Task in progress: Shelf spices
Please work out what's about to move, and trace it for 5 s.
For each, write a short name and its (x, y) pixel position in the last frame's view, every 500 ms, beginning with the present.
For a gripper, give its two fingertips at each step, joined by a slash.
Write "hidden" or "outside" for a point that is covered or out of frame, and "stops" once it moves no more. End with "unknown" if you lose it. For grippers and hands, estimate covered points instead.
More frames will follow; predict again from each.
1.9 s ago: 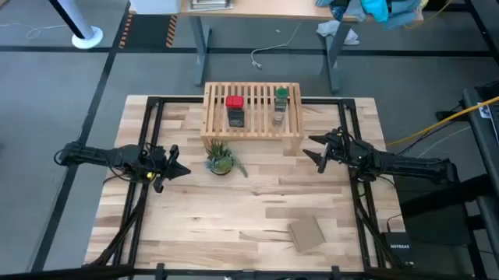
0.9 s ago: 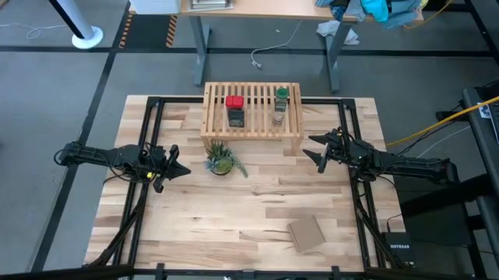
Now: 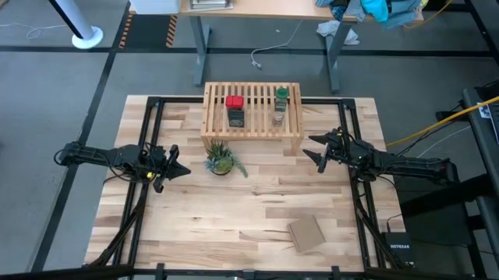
robot's left gripper: (191, 172)/(191, 172) (191, 172)/(191, 172) (191, 172)/(191, 172) (190, 167)/(190, 167) (191, 162)/(191, 162) (192, 165)/(192, 165) stops
robot's right gripper: (303, 150)/(309, 137) (305, 143)/(312, 132) (303, 155)/(306, 142) (303, 163)/(303, 150) (308, 147)/(310, 132) (293, 133)/(300, 116) (289, 107)/(299, 91) (309, 119)/(315, 102) (304, 110)/(310, 95) (291, 108)/(297, 93) (289, 106)/(293, 92)

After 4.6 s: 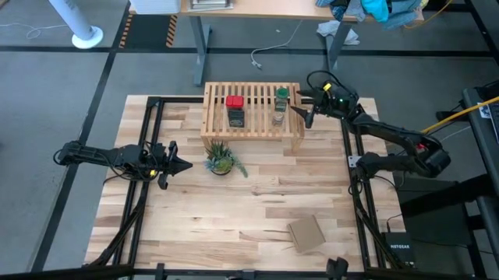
green-capped spice bottle: (281, 100) (281, 100) (281, 100) (281, 100) (281, 100) (281, 100) (281, 100) (281, 100) (281, 99) (281, 99) (298, 97)
robot's right gripper: (291, 107)/(296, 92) (289, 105)/(293, 92) (289, 107)/(292, 93) (287, 107)/(290, 94) (284, 108)/(287, 94) (284, 106)/(288, 92) (280, 106)/(283, 92) (277, 106)/(281, 93) (277, 106)/(281, 95) (277, 105)/(280, 97) (277, 90)/(280, 82)

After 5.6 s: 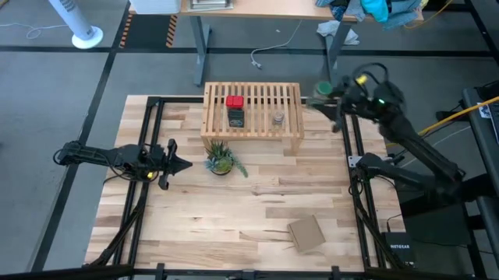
green-capped spice bottle: (319, 95) (327, 115) (330, 132) (316, 141) (311, 149) (303, 155) (292, 161) (277, 168) (263, 172) (255, 174) (248, 175)
robot's right gripper: (313, 103)/(315, 92) (345, 138)/(346, 128) (320, 140)/(319, 132) (311, 148)/(311, 139) (305, 157)/(307, 148) (299, 164)/(300, 154) (287, 169)/(289, 159) (273, 174)/(275, 165) (262, 178)/(264, 168) (253, 181)/(256, 172) (246, 181)/(249, 171)

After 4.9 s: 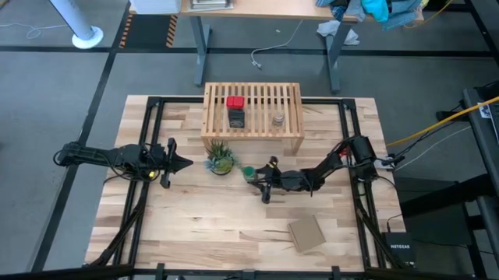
green-capped spice bottle: (249, 175) (244, 179) (242, 189) (239, 195) stops
robot's right gripper: (248, 181)/(251, 172) (242, 188)/(244, 178) (239, 197)/(241, 187) (237, 205)/(238, 193) (237, 206)/(238, 190) (250, 194)/(251, 180) (260, 173)/(265, 162) (276, 145)/(286, 135) (285, 128)/(295, 119) (284, 125)/(290, 115) (279, 125)/(283, 115)

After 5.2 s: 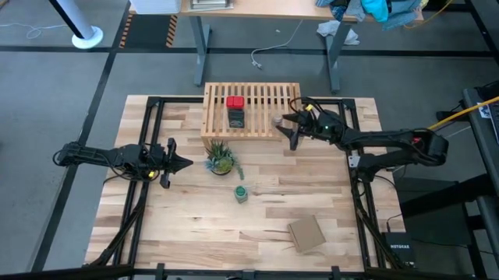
small clear pink salt jar: (277, 121) (276, 121) (276, 120) (278, 122) (290, 136) (296, 154) (287, 172) (275, 188) (261, 195) (255, 195) (257, 194)
robot's right gripper: (276, 126)/(280, 116) (273, 126)/(276, 117) (273, 125)/(276, 117) (274, 126)/(276, 117) (288, 141)/(289, 131) (292, 161)/(293, 150) (291, 178)/(293, 168) (272, 196)/(273, 186) (258, 200)/(259, 191) (252, 201)/(253, 192) (252, 202)/(254, 188)

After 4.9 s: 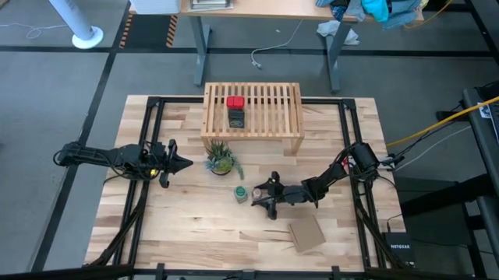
robot's left gripper: (193, 163)/(193, 163) (193, 163)/(193, 163) (189, 149)/(189, 152) (185, 130)/(188, 139) (194, 120)/(197, 130) (214, 102)/(218, 111) (212, 100)/(214, 108) (212, 95)/(214, 103) (216, 93)/(217, 101) (218, 97)/(221, 105) (221, 119)/(221, 127)
robot's right gripper: (252, 202)/(254, 188) (249, 201)/(250, 186) (252, 190)/(254, 174) (250, 178)/(253, 163) (244, 172)/(247, 156) (245, 172)/(247, 157) (246, 167)/(248, 152) stops

